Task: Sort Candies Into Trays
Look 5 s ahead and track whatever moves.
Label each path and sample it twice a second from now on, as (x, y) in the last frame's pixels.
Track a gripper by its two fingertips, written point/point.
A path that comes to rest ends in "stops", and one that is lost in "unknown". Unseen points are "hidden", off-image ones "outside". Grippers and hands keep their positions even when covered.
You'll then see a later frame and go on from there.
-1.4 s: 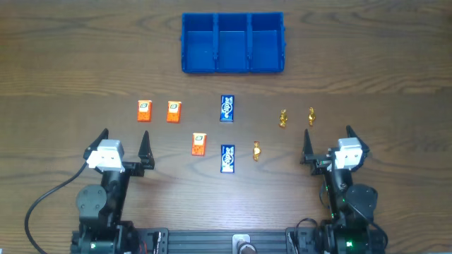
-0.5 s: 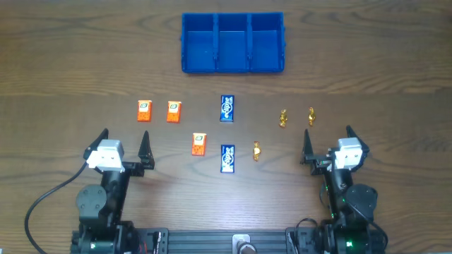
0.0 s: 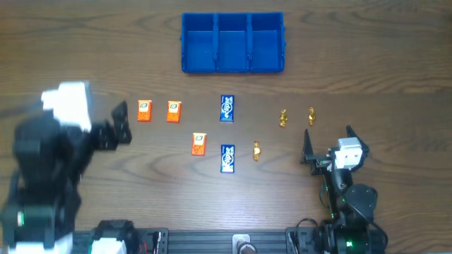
orange Tic Tac box: (144, 111) (144, 111) (144, 111) (144, 111) (144, 111) (144, 111) (144, 111) (144, 110) (157, 93) (180, 65) (198, 45)
robot's left gripper: (85, 91)/(131, 95) (131, 92)/(163, 94) (139, 103)/(168, 104) (134, 103)/(161, 104) (136, 104)/(159, 104) (137, 104)/(158, 104) (139, 103)/(156, 104) (142, 102)/(153, 102) (145, 73)/(157, 74) outside/(200, 2) (198, 31)/(209, 33)

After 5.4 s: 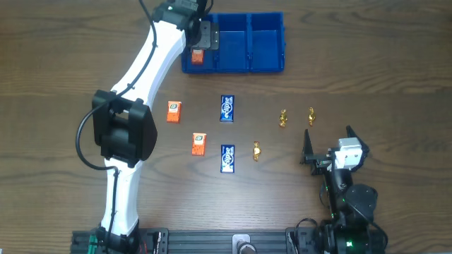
robot's left gripper: (184, 32)/(216, 34) (156, 49)/(195, 50) (160, 101)/(192, 102) (161, 105)/(191, 106) (168, 106)/(186, 107) (168, 106)/(186, 106) (174, 106)/(184, 107) (180, 53)/(192, 53) (200, 16)/(211, 17) (196, 26)/(207, 27) (185, 26)/(218, 29)

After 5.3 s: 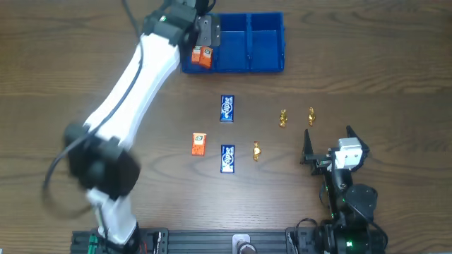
orange Tic Tac box: (199, 144) (199, 144) hidden hidden hidden hidden hidden hidden hidden hidden (206, 58)
robot's left gripper: (181, 19)/(218, 21) (177, 121)/(211, 125) (187, 140)/(218, 144) (191, 136)/(219, 140) (195, 138)/(214, 140) (198, 139)/(210, 140) (200, 130)/(211, 131) (191, 5)/(206, 5) (198, 26)/(209, 27) (198, 25)/(210, 26) (178, 18)/(212, 17)

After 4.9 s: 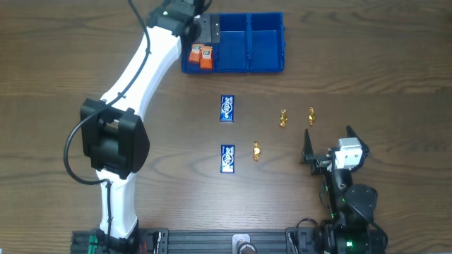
robot's left gripper: (183, 22)/(217, 23) outside (59, 101)/(111, 100) (99, 121)/(140, 123) (106, 126)/(144, 129) stops
robot's right gripper: (307, 131)/(346, 127) (307, 131)/(346, 127) (307, 131)/(346, 127) (307, 131)/(346, 127) (307, 131)/(346, 127) (305, 131)/(344, 125) (307, 123)/(346, 110) (280, 97)/(310, 94) (220, 141)/(251, 138) (214, 163)/(246, 160) (213, 157)/(245, 155)

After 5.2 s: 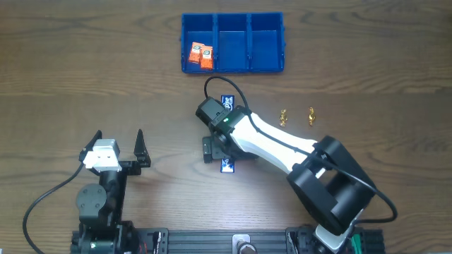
blue Eclipse mint tin: (227, 159) (227, 159) (231, 120) (234, 86) (235, 74) (235, 61) (236, 54) stops
robot's right gripper: (212, 156)/(244, 154) (219, 156)/(239, 155) (223, 155)/(233, 154) (232, 54)/(244, 55) (231, 30)/(242, 29) (230, 30)/(241, 30) (221, 32)/(250, 30) (210, 59)/(246, 56) (214, 114)/(243, 113) (216, 112)/(240, 112) (223, 112)/(232, 112)

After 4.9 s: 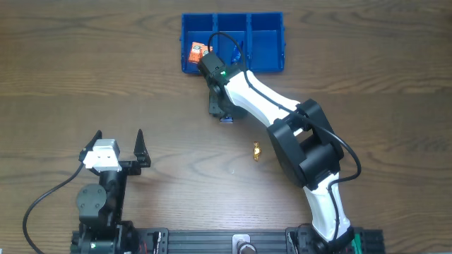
blue Eclipse mint tin: (227, 109) hidden hidden hidden hidden (225, 54) stops
robot's right gripper: (223, 112)/(232, 113) (229, 95)/(239, 95) (243, 12)/(254, 13) (237, 33)/(247, 33) (232, 31)/(242, 31) (217, 32)/(249, 32) (221, 54)/(259, 50) (242, 120)/(279, 117) (243, 152)/(276, 151) (243, 151)/(273, 150) (247, 148)/(266, 148)

